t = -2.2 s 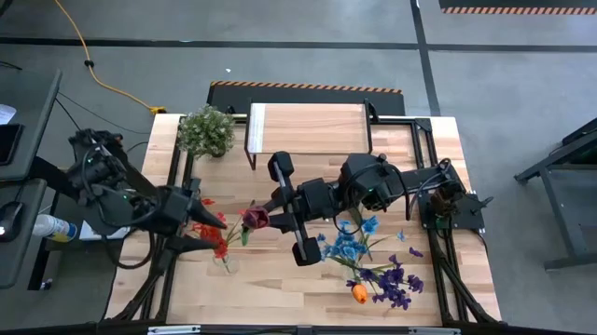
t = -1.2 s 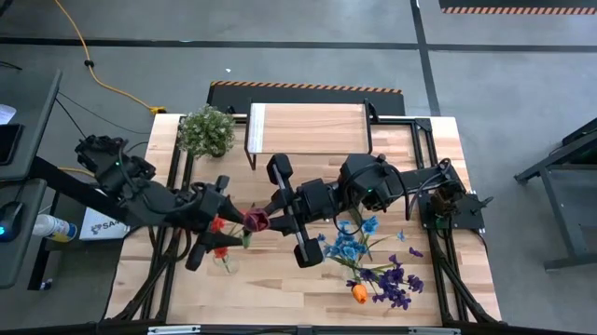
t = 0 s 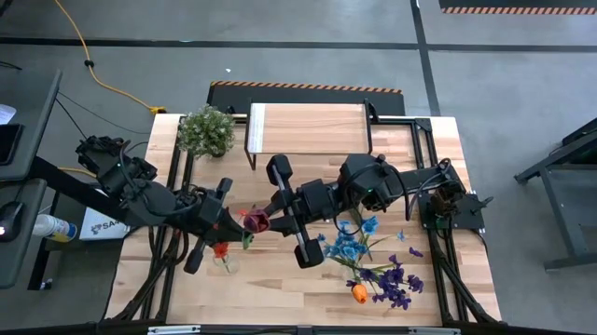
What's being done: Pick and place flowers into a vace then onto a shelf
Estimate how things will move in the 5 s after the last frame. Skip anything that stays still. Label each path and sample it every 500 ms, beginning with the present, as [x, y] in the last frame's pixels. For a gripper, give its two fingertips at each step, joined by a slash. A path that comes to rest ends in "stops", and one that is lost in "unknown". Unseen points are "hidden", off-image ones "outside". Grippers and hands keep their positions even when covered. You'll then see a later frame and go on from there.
dark red tulip: [252, 226] [252, 225] [253, 223] [257, 219] [247, 181] [224, 190] [173, 234] [159, 288] [177, 297] [200, 285] [209, 268]
robot's left gripper: [254, 238]/[253, 241] [253, 238]/[252, 241] [253, 237]/[252, 239] [249, 223]/[249, 226] [254, 209]/[254, 212] [241, 216]/[241, 218] [201, 254]/[201, 257] [197, 288]/[198, 291] [207, 291]/[207, 294] [219, 275]/[219, 278] [224, 261]/[225, 263]
robot's right gripper: [245, 225]/[245, 225] [245, 226]/[245, 225] [245, 236]/[241, 222] [255, 241]/[246, 218] [285, 232]/[276, 210] [318, 227]/[308, 205] [323, 226]/[314, 204] [323, 225]/[313, 203] [323, 224]/[313, 203] [321, 222]/[312, 199] [319, 217]/[310, 195]

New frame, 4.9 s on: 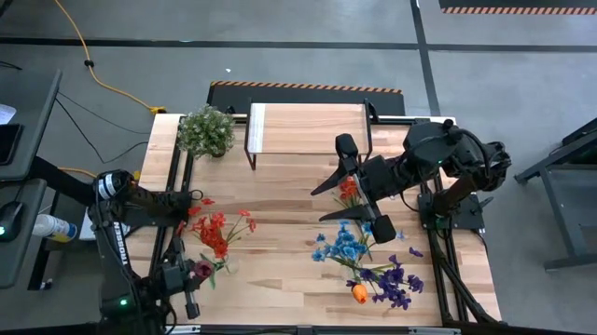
dark red tulip: [207, 269] [215, 264] [218, 259] [221, 253] [218, 253] [215, 253] [215, 253] [214, 254] [214, 254] [213, 257] [215, 264]
robot's left gripper: [222, 265]/[223, 267] [224, 258]/[225, 261] [225, 255]/[225, 257] [224, 254]/[225, 256] [221, 252]/[224, 258] [221, 253]/[224, 259] [221, 253]/[224, 259] [221, 254]/[223, 260] [220, 255]/[223, 261] [219, 254]/[225, 265] [216, 263]/[223, 280]

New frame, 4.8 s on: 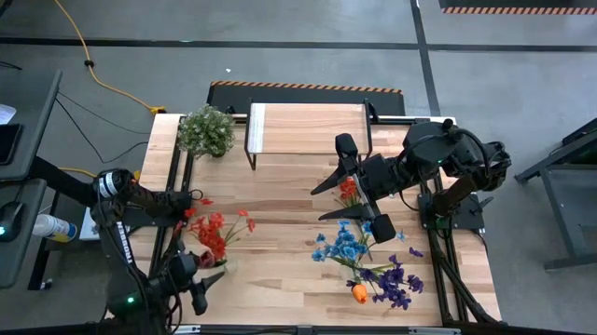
dark red tulip: [213, 260] [224, 248] [233, 240] stops
robot's left gripper: [218, 258]/[225, 273] [216, 265]/[222, 283] [216, 269]/[222, 287] [215, 276]/[220, 296] [216, 284]/[218, 307] [216, 284]/[218, 307] [214, 283]/[214, 308] [208, 273]/[208, 298] [200, 277]/[199, 303] [192, 281]/[190, 308] [188, 286]/[185, 313]
robot's right gripper: [319, 217]/[310, 196] [319, 217]/[310, 196] [319, 219]/[311, 198] [319, 202]/[317, 182] [344, 172]/[349, 156] [349, 159]/[358, 146] [339, 156]/[349, 148] [327, 166]/[336, 159] [325, 172]/[335, 166] [316, 191]/[325, 183] [311, 193]/[320, 185]

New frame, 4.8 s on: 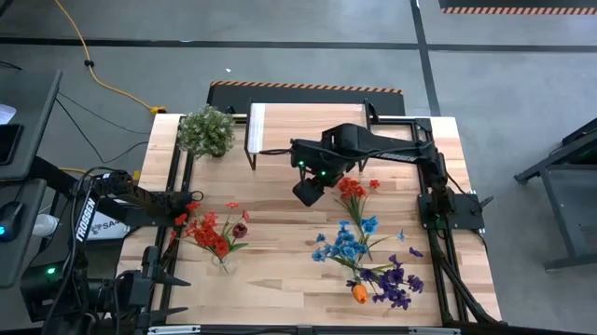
red flower sprig: [357, 207] [357, 207] [357, 207] [357, 207] [357, 207] [356, 207] [354, 208] [350, 209] [336, 205] [313, 185] [301, 165]
robot's right gripper: [312, 193]/[322, 185] [313, 198]/[322, 190] [354, 223]/[363, 215] [353, 230]/[362, 223] [346, 225]/[355, 219] [352, 227]/[362, 222] [348, 231]/[357, 227] [350, 229]/[351, 229] [342, 223]/[343, 223] [326, 201]/[326, 201] [313, 183]/[313, 183]

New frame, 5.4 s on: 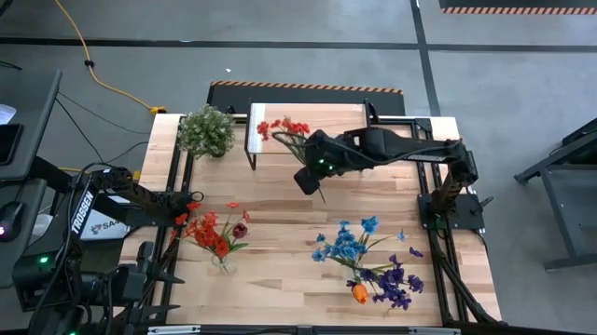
red flower sprig: [293, 146] [287, 122] [278, 128] [263, 154] [238, 190] [219, 215] [207, 232] [201, 234] [199, 235] [197, 239] [195, 252]
robot's left gripper: [182, 283]/[177, 310] [182, 283]/[177, 310] [183, 283]/[178, 310] [180, 287]/[174, 313] [175, 292]/[169, 317] [172, 294]/[168, 318] [170, 295]/[168, 318] [169, 296]/[168, 319] [176, 291]/[173, 315] [183, 283]/[180, 308] [199, 266]/[200, 291]
robot's right gripper: [308, 166]/[308, 166] [301, 151]/[301, 151] [288, 161]/[288, 161] [277, 185]/[277, 185] [256, 212]/[256, 212] [241, 233]/[241, 233] [223, 245]/[223, 245] [221, 242]/[221, 242] [219, 243]/[219, 243] [219, 248]/[219, 248] [217, 260]/[217, 260]

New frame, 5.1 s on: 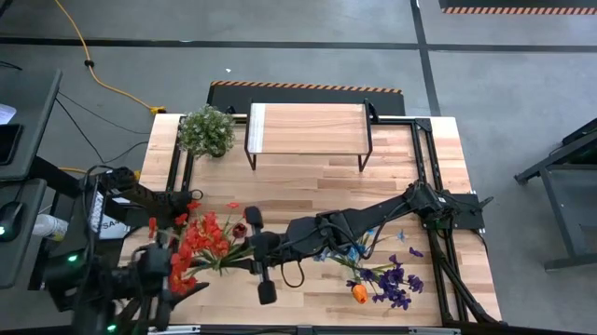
red flower sprig: [195, 255] [198, 274] [198, 274] [197, 273] [198, 274] [194, 277] [193, 266] [196, 254] [201, 252] [195, 258] [174, 283]
robot's left gripper: [205, 264]/[207, 287] [213, 260]/[217, 283] [216, 264]/[219, 287] [222, 261]/[226, 285] [225, 259]/[229, 282] [228, 264]/[230, 273] [229, 269]/[229, 272] [229, 269]/[229, 273] [229, 268]/[229, 271] [227, 272]/[227, 276] [209, 301]/[209, 305]
robot's right gripper: [217, 262]/[217, 262] [221, 277]/[221, 277] [221, 278]/[221, 278] [221, 277]/[221, 277] [221, 277]/[221, 277] [221, 276]/[221, 276] [220, 274]/[220, 274] [222, 277]/[220, 270] [228, 280]/[225, 268] [243, 270]/[240, 259] [249, 248]/[247, 237]

